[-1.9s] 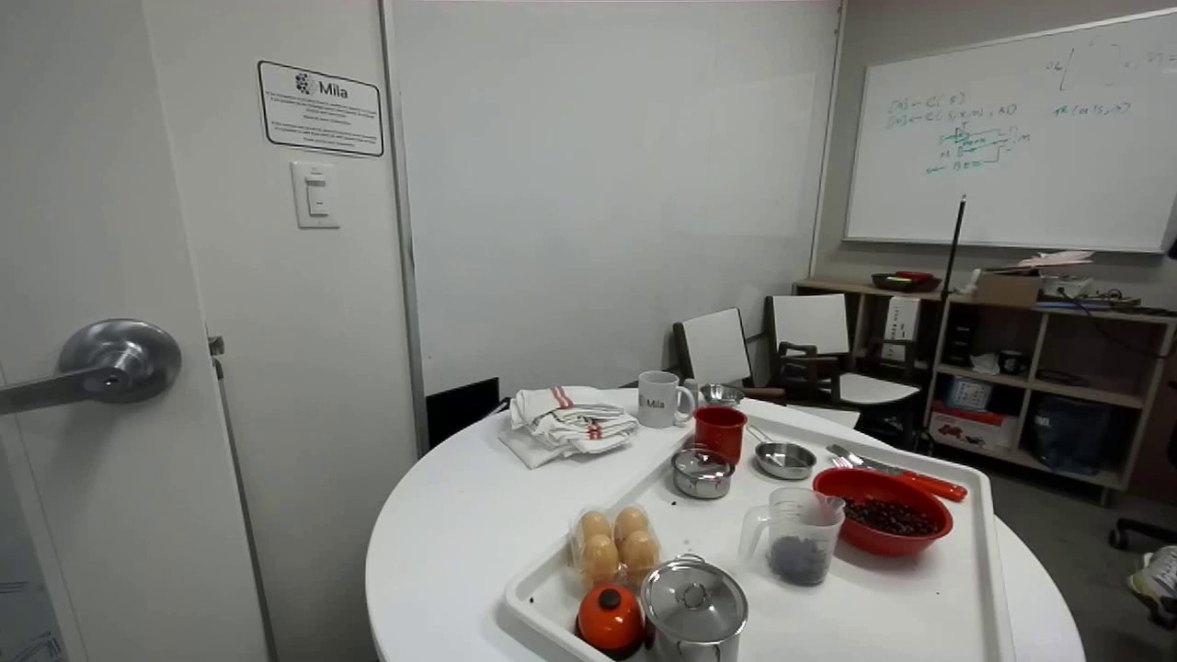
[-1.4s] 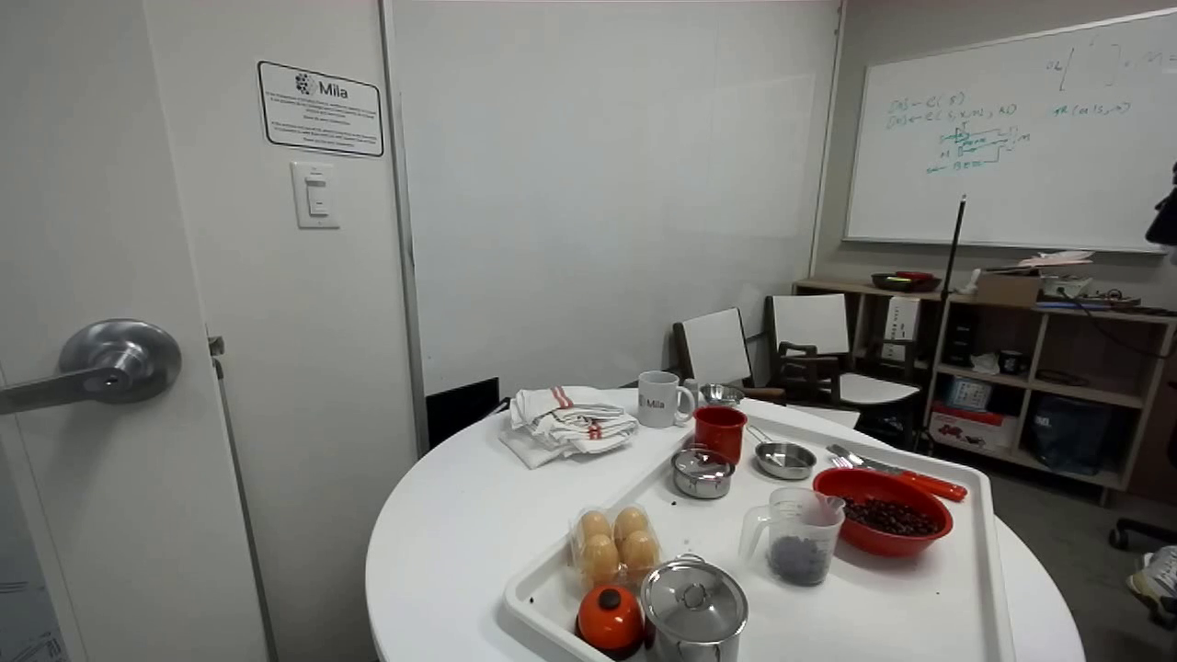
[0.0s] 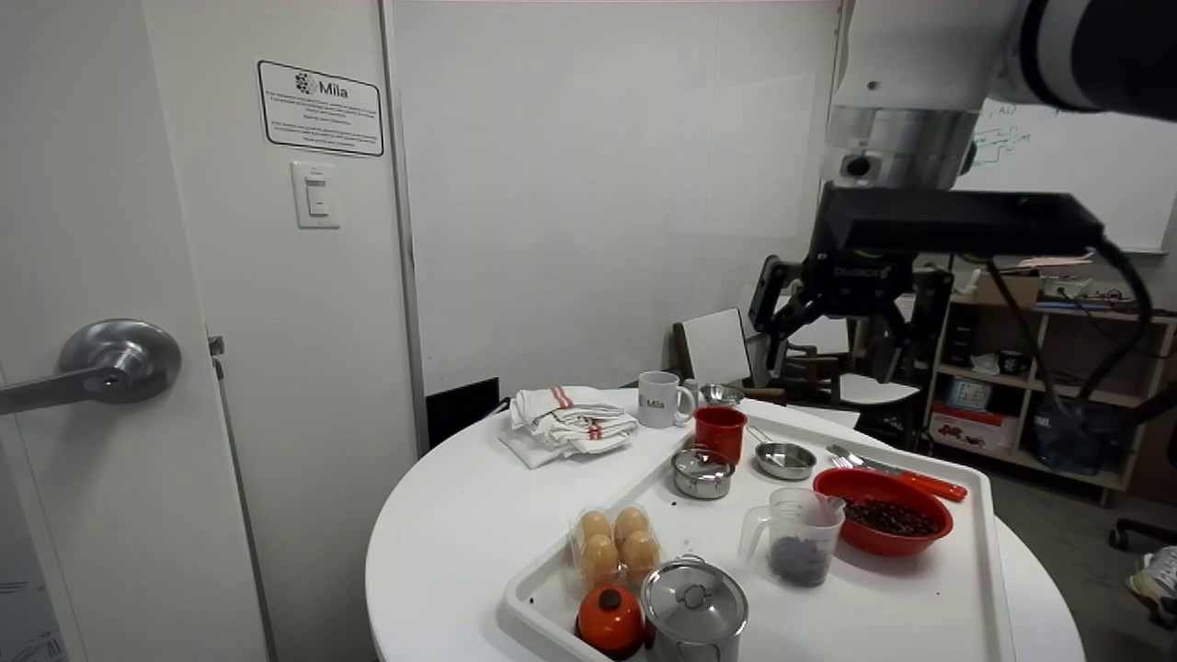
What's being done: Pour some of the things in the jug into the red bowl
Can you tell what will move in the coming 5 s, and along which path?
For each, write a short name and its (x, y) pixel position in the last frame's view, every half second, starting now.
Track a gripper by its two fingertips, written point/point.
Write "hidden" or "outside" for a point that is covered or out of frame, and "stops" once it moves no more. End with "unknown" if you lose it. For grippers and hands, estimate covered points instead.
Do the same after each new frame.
gripper: (873, 375)/(775, 369) (836, 438)/(738, 427) (875, 456)/(778, 439) (861, 476)/(778, 442) (807, 471)/(756, 432) (805, 502)/(768, 462) (811, 549)/(760, 503) (806, 523)/(758, 483) (803, 521)/(758, 485) (793, 532)/(773, 516) (783, 521)/(769, 510)

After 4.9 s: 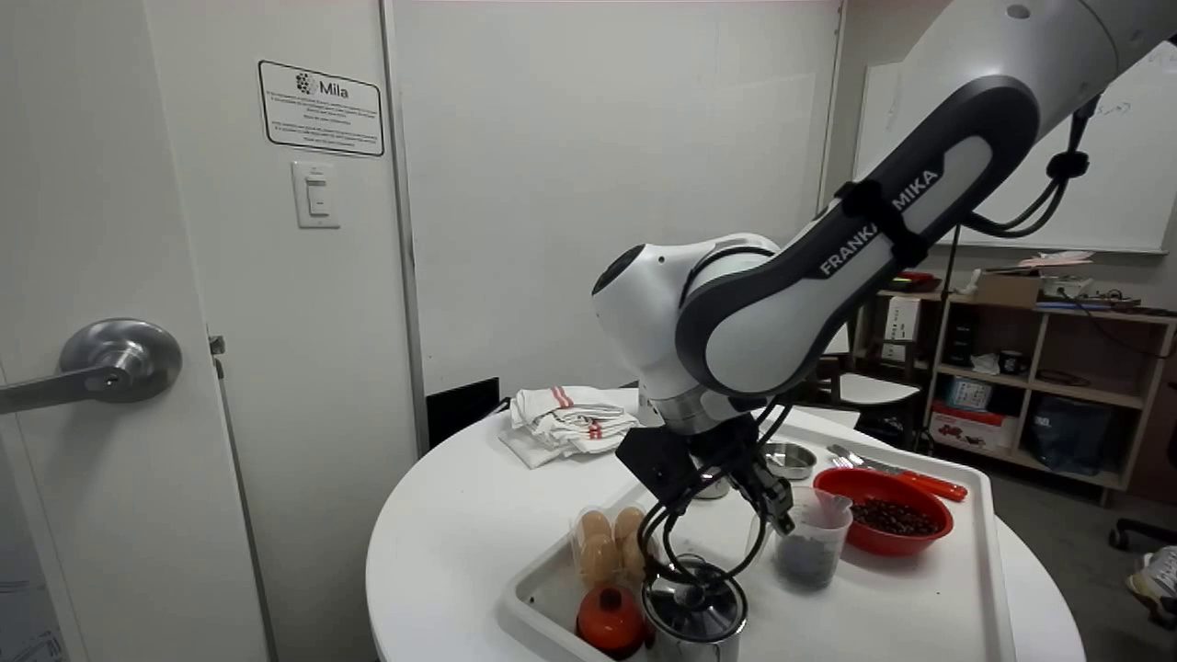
clear plastic measuring jug: (807, 537) (838, 497) (875, 452) (901, 475) (917, 473) (921, 431) (922, 398) (915, 385) (909, 373) (897, 367) (891, 367)
gripper: (786, 527)/(772, 516) (802, 479)/(784, 470) (864, 434)/(842, 429) (901, 439)/(874, 436) (938, 446)/(908, 444) (945, 382)/(916, 379) (952, 359)/(922, 356) (953, 352)/(923, 349) (936, 333)/(908, 331) (922, 330)/(894, 327) (922, 327)/(894, 324)

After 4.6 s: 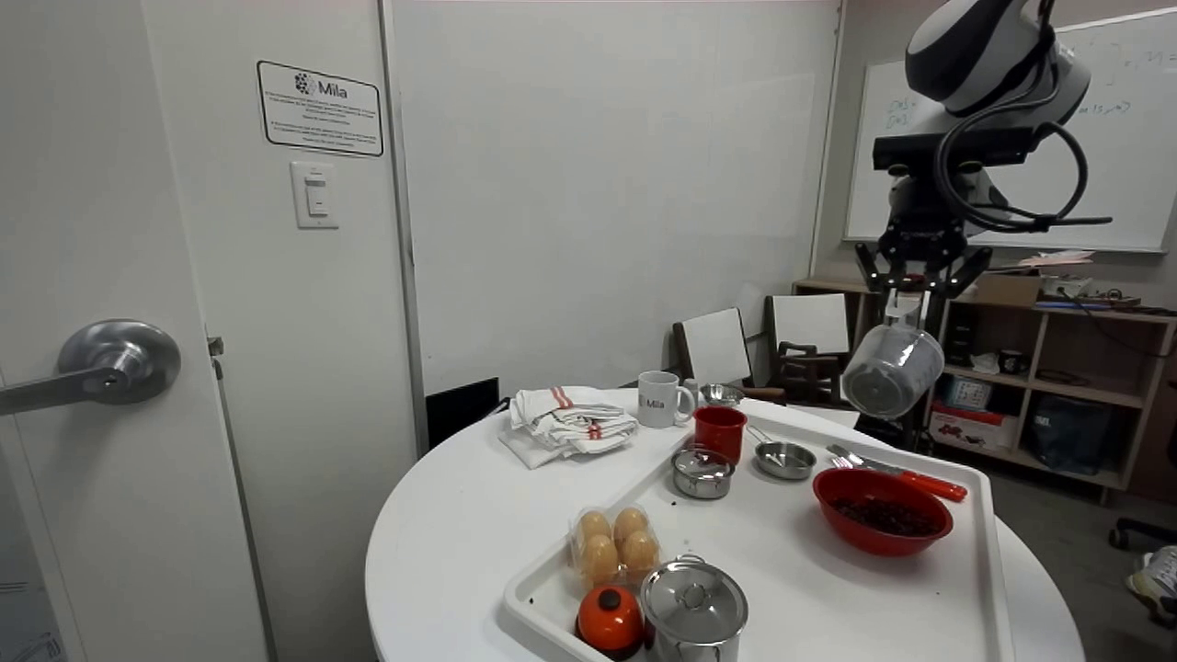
clear plastic measuring jug: (894, 366) (890, 368) (903, 390) (894, 388) (886, 360) (878, 347) (866, 365) (866, 414) (882, 463) (868, 464) (845, 459)
gripper: (922, 329)/(894, 326) (920, 329)/(892, 326) (932, 347)/(902, 345) (921, 354)/(894, 353) (917, 327)/(890, 326) (911, 317)/(885, 315) (898, 330)/(874, 328) (886, 375)/(862, 374) (893, 421)/(868, 422) (909, 436)/(879, 438) (850, 436)/(823, 433)

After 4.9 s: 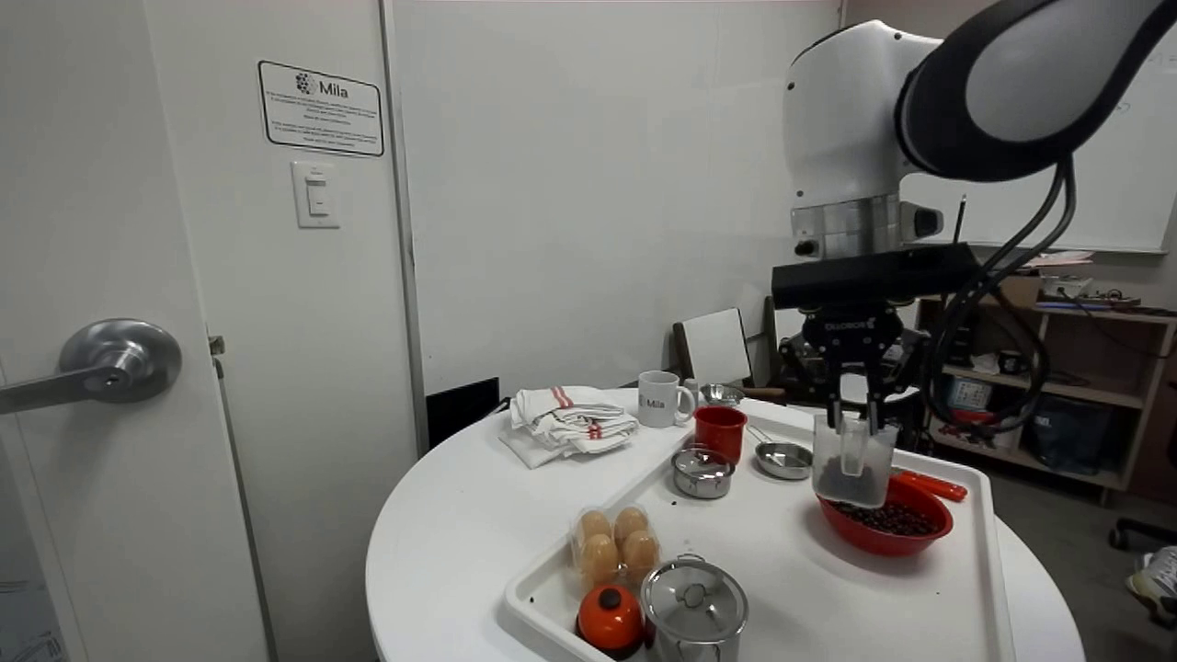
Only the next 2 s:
clear plastic measuring jug: (853, 460) (823, 459) (794, 453) (794, 483) (806, 528)
gripper: (869, 430)/(840, 429) (825, 450)/(802, 444) (806, 435)/(783, 429) (809, 464)/(784, 460) (827, 534)/(801, 532)

